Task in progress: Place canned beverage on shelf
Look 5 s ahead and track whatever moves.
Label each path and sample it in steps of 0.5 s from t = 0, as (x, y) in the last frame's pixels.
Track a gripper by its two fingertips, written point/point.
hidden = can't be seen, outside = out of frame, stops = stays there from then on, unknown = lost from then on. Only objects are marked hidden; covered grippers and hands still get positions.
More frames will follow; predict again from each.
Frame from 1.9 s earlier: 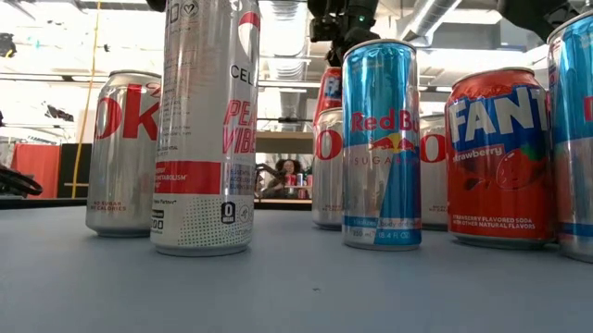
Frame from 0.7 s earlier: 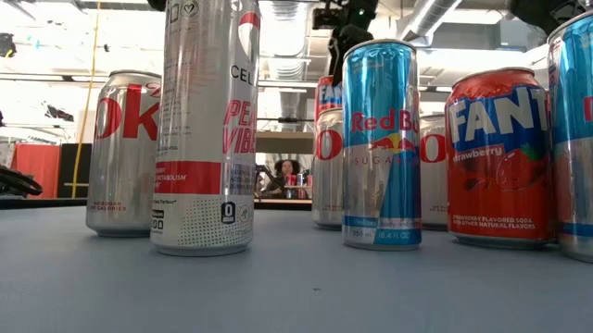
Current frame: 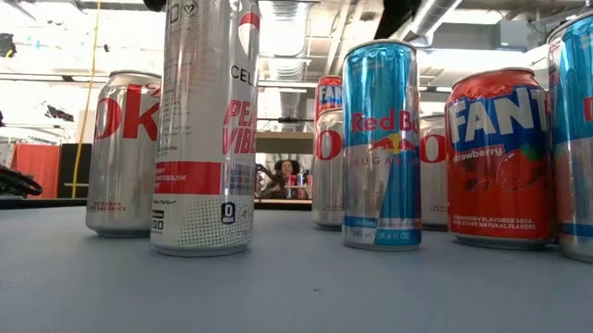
red Fanta can: (332, 105) (332, 105) (324, 105) (316, 106) (309, 106) (308, 106) (303, 108) stops
robot's right gripper: (375, 43)/(376, 44) (354, 94)/(354, 94) (345, 113)/(345, 113) (333, 115)/(333, 115) (326, 103)/(326, 103) (320, 101)/(320, 101) (312, 118)/(312, 118) (310, 109)/(310, 109) (322, 121)/(322, 121) (313, 121)/(313, 121) (321, 121)/(321, 121)

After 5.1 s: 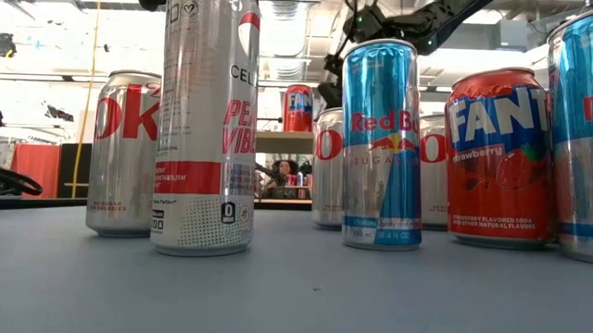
red Fanta can: (298, 108) (293, 109) (288, 109) (285, 109) (285, 109) (285, 109) (284, 109) (282, 109) stops
robot's right gripper: (319, 122)/(319, 122) (312, 120)/(312, 120) (299, 119)/(299, 119) (291, 112)/(291, 112) (310, 87)/(310, 87) (310, 99)/(310, 99) (302, 105)/(302, 105) (294, 105)/(294, 105) (282, 109)/(282, 109) (282, 110)/(282, 110) (278, 105)/(278, 105)

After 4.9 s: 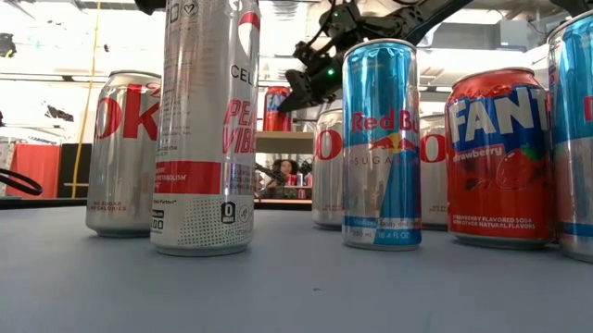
robot's left gripper: (201, 3)/outside (201, 3)/outside (200, 4)/outside (200, 4)/outside (200, 5)/outside outside (195, 7)/outside (190, 17)/outside (191, 16)/outside (190, 20)/outside (193, 27)/outside
robot's right gripper: (280, 108)/(280, 108) (277, 108)/(277, 108) (274, 110)/(274, 110) (276, 111)/(276, 111) (303, 85)/(303, 85) (350, 0)/(345, 10) (343, 58)/(335, 76) (351, 92)/(341, 108) outside/(361, 17) (391, 14)/(364, 57) (386, 6)/(360, 54)

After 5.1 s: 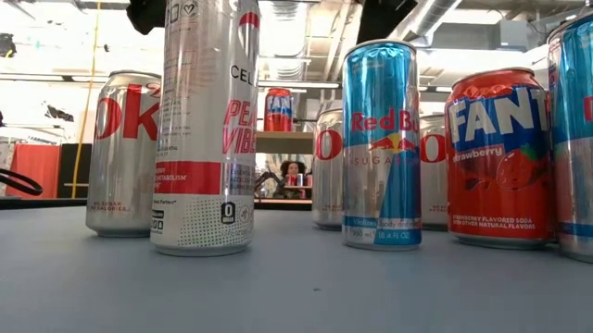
blue and silver Red Bull can: (381, 145) (381, 145) (381, 145) (381, 145) (385, 131) (357, 35) (342, 67) (330, 90) (326, 97) (325, 100) (337, 102)
robot's left gripper: (193, 26)/outside (193, 26)/outside (193, 26)/outside (192, 26)/outside (191, 28)/outside (189, 30)/outside (189, 31)/outside (190, 32)/(181, 3) (192, 33)/(184, 5) (192, 33)/(185, 6) (196, 28)/(189, 0)
robot's right gripper: (389, 12)/(363, 58) (393, 59)/(363, 93) (386, 64)/(363, 94) (382, 71)/(367, 89) (384, 54)/(370, 71) outside (343, 33)/(340, 40) (332, 61)/(332, 63) (330, 72)/(330, 73) (331, 80)/(329, 81) (341, 82)/(339, 83)

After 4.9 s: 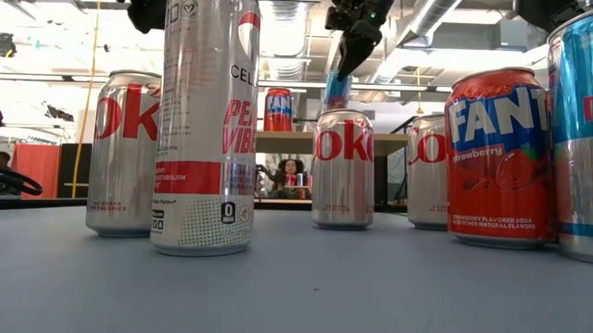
robot's left gripper: (194, 30)/(187, 3) (196, 27)/outside (196, 27)/outside (197, 26)/outside (198, 25)/outside (198, 25)/outside (198, 26)/outside (198, 26)/outside (200, 21)/outside stops
robot's right gripper: (338, 80)/(336, 82) (343, 82)/(340, 84) (342, 80)/(340, 84) (339, 79)/(338, 83) (336, 77)/(336, 83) (329, 72)/(329, 76) (343, 44)/(344, 50) (360, 76)/(363, 85) (347, 103)/(357, 109) (341, 119)/(352, 121) (349, 115)/(362, 116)

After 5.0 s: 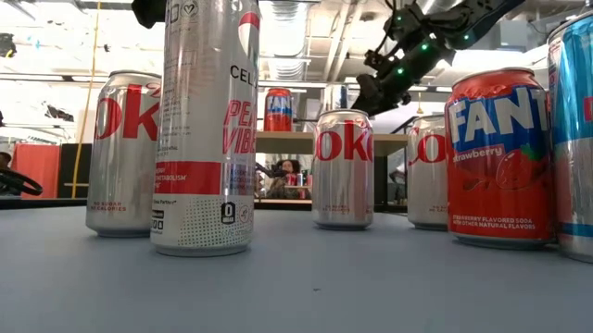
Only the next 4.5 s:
robot's left gripper: (201, 21)/outside (201, 21)/outside (201, 21)/outside (201, 22)/outside (201, 23)/outside (201, 23)/outside (200, 24)/outside (197, 29)/(195, 4) stops
robot's right gripper: (349, 115)/(362, 116) (353, 101)/(366, 102) (346, 91)/(357, 93) (350, 82)/(362, 85) (335, 107)/(346, 109) (325, 107)/(338, 111) (330, 110)/(339, 112) (327, 107)/(331, 111) (336, 99)/(334, 104) (331, 98)/(332, 102)

